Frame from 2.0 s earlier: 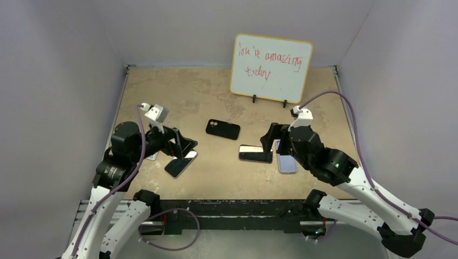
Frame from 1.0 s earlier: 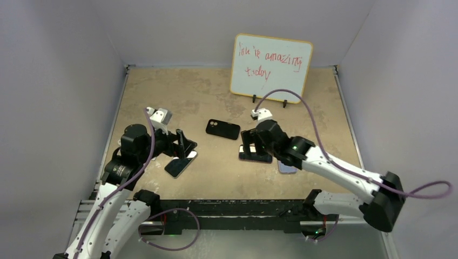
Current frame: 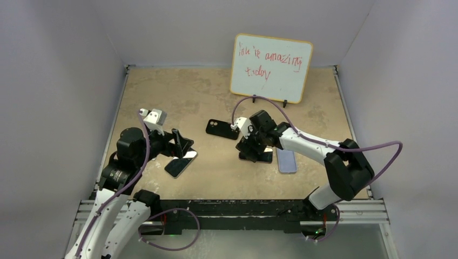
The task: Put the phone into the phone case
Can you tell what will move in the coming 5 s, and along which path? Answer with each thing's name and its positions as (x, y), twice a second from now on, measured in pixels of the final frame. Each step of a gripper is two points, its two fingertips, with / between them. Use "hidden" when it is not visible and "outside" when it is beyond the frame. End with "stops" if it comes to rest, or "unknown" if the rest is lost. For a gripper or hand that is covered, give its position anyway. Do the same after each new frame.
black phone: (255, 154) (255, 154) (255, 153) (259, 153) (258, 153) (256, 152) (256, 153) (255, 154) (262, 155) (276, 153) (286, 154)
robot's right gripper: (247, 157)/(257, 141) (250, 162)/(258, 145) (250, 157)/(257, 145) (252, 154)/(265, 147) (251, 152)/(267, 148) (246, 155)/(263, 146) (244, 153)/(257, 146) (245, 152)/(257, 146) (251, 155)/(265, 151) (273, 146)/(289, 145) (281, 150)/(296, 148)

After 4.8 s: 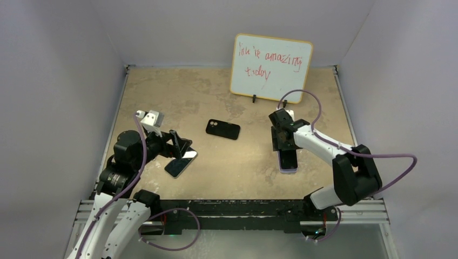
black phone: (287, 153) (283, 155) (269, 160) (255, 168) (251, 171) (250, 171) (250, 171) (250, 172) (249, 173) (249, 174) (246, 174)
lilac phone case: (287, 157) (283, 157) (269, 161) (255, 169) (251, 172) (250, 172) (250, 172) (250, 173) (249, 174) stops
robot's left gripper: (173, 134)/(191, 140) (173, 135)/(191, 140) (176, 139)/(194, 143) (189, 145)/(201, 146) (199, 151)/(208, 150) (221, 167)/(229, 167) (230, 167)/(236, 167) (236, 169)/(240, 169) (238, 170)/(241, 170) stops
robot's right gripper: (281, 149)/(296, 147) (279, 150)/(294, 148) (260, 155)/(274, 152) (244, 163)/(259, 159) (242, 166)/(256, 161) (253, 164)/(261, 163) (252, 166)/(256, 165) (250, 171)/(257, 170) (249, 174)/(263, 173) (243, 173)/(256, 173) (243, 172)/(253, 174)

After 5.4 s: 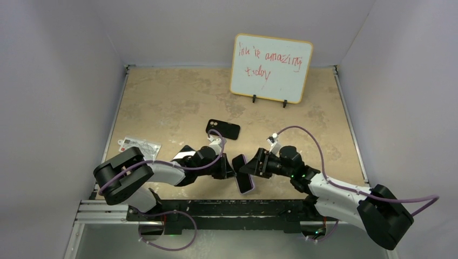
black phone: (243, 174) (243, 172) (240, 167) (237, 158) (234, 158) (232, 166) (233, 172) (233, 173) (233, 173) (231, 164) (232, 165)
lilac phone case: (244, 174) (243, 172) (241, 167) (237, 158) (234, 158) (232, 166) (233, 172) (233, 173) (233, 173) (231, 164) (232, 165)
robot's left gripper: (235, 174)/(237, 174) (236, 174)/(238, 175) (230, 162)/(239, 164) (226, 160)/(235, 165) (235, 167)/(236, 168) (231, 177)/(232, 178) (230, 181)/(231, 183) (229, 181)/(230, 184) (229, 175)/(229, 177) (228, 167)/(229, 168) (225, 158)/(230, 164)
robot's right gripper: (240, 169)/(247, 172) (245, 172)/(246, 172) (245, 167)/(246, 167) (244, 152)/(244, 152) (242, 156)/(242, 155) (236, 152)/(237, 148) (231, 155)/(233, 153) (231, 157)/(231, 155) (232, 160)/(233, 157) (235, 166)/(235, 165) (235, 167)/(235, 167)

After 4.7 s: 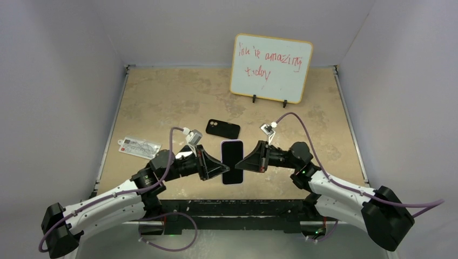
black phone: (232, 162) (233, 166) (233, 169) (234, 169) (234, 167) (235, 161) (234, 165) (234, 168) (235, 163) (261, 145) (264, 143)
lilac phone case: (232, 162) (233, 166) (233, 169) (234, 169) (234, 167) (235, 161) (234, 165) (234, 168) (235, 163) (261, 145) (264, 143)
robot's left gripper: (228, 166)/(229, 167) (222, 151)/(228, 156) (224, 147)/(226, 148) (225, 146)/(226, 147) (222, 146)/(229, 151) (230, 155)/(231, 156) (230, 162)/(231, 163) (230, 161)/(231, 162) (231, 157)/(232, 158) (256, 142)/(258, 143) (267, 135)/(268, 135)
robot's right gripper: (235, 165)/(235, 165) (236, 168)/(236, 168) (237, 172)/(237, 172) (237, 171)/(237, 171) (237, 169)/(237, 169) (237, 165)/(237, 164) (238, 159)/(238, 155) (241, 154)/(241, 154) (243, 149)/(253, 145) (260, 146)/(273, 143) (262, 147)/(277, 146)

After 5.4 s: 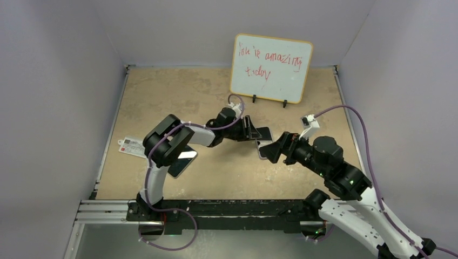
black phone case: (223, 129) (223, 129) (223, 129) (223, 129) (223, 129) (223, 129) (223, 129) (228, 136) (233, 144) (233, 149) (233, 149)
robot's left gripper: (254, 137)/(261, 136) (226, 126)/(241, 128) (190, 135)/(208, 139) (184, 138)/(202, 143) (180, 135)/(199, 140) (179, 135)/(198, 140) (179, 135)/(198, 140) (182, 136)/(200, 142) (185, 132)/(199, 144) (183, 142)/(196, 155) (182, 143)/(195, 156)
robot's right gripper: (260, 147)/(276, 147) (254, 148)/(270, 147) (248, 146)/(263, 144) (236, 130)/(243, 128) (227, 129)/(235, 124) (227, 126)/(234, 120) (229, 124)/(233, 121) (240, 131)/(240, 131) (244, 147)/(244, 147) (237, 145)/(248, 144) (237, 148)/(253, 145)

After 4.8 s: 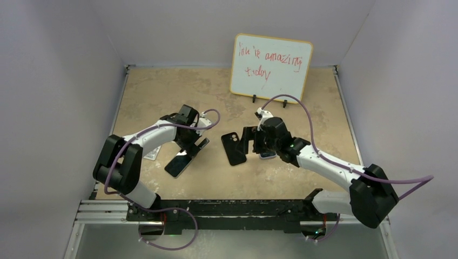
silver-edged phone: (181, 162) (181, 162) (178, 162) (177, 162) (177, 162) (177, 162) (177, 162) (177, 161) (182, 155) (189, 149) (199, 149)
robot's left gripper: (182, 142)/(195, 156) (183, 143)/(195, 156) (180, 146)/(192, 158) (186, 144)/(193, 152) (181, 140)/(194, 153) (173, 148)/(184, 163) (176, 152)/(186, 167) (177, 152)/(186, 164) (182, 146)/(193, 156) (185, 144)/(198, 150) (198, 146)/(210, 148)
robot's right gripper: (237, 147)/(253, 145) (237, 148)/(254, 146) (240, 148)/(257, 145) (238, 146)/(254, 144) (231, 153)/(246, 150) (233, 148)/(249, 145) (233, 147)/(250, 143) (237, 145)/(254, 142) (233, 149)/(248, 148) (218, 156)/(231, 156) (201, 159)/(210, 159)

